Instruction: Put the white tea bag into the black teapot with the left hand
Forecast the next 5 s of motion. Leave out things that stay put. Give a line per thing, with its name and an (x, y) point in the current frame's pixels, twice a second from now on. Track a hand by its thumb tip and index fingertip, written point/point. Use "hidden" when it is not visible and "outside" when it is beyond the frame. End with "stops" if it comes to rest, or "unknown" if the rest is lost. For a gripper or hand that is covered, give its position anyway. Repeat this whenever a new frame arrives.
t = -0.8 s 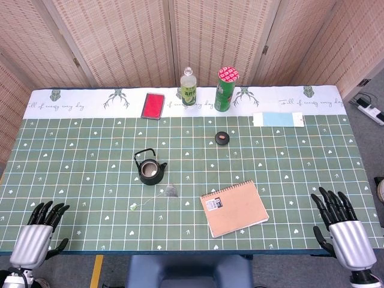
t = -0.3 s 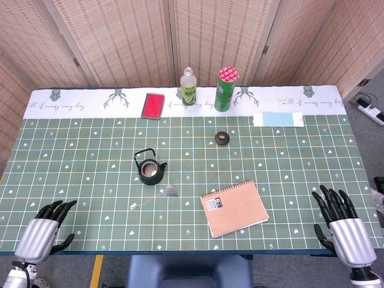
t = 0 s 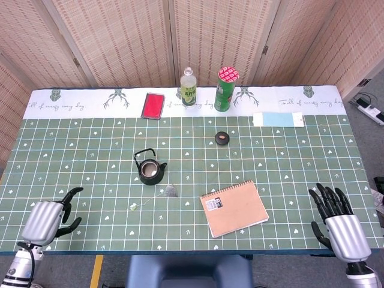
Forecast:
white tea bag: (171, 191) (171, 191) (171, 191) (171, 191) (171, 191) (171, 191) (171, 191) (171, 191) (162, 189) hidden hidden
left robot hand: (80, 218)/(82, 189) (100, 211)/(100, 196) (119, 209)/(119, 200) (128, 210)/(129, 201) (131, 210)/(132, 202) (132, 210)/(133, 204) (133, 210)/(132, 206) (132, 201)/(131, 198) (133, 177)/(132, 174) (140, 162)/(140, 158) (145, 152)/(145, 148)

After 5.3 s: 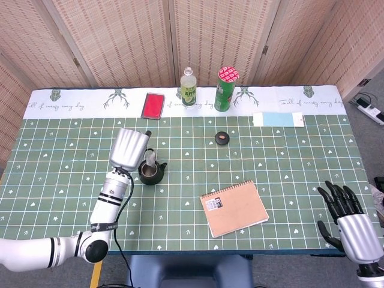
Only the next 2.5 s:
white tea bag: (151, 159) (149, 168) stops
left robot hand: (147, 148)/(147, 143) (145, 160)/(145, 155) (138, 181)/(138, 177) (135, 204)/(134, 195) (131, 218)/(133, 180) (104, 227)/(103, 187)
right robot hand: (319, 221)/(318, 188) (322, 224)/(322, 190) (316, 229)/(314, 197) (316, 233)/(313, 201) (315, 235)/(312, 202) (318, 234)/(316, 202)

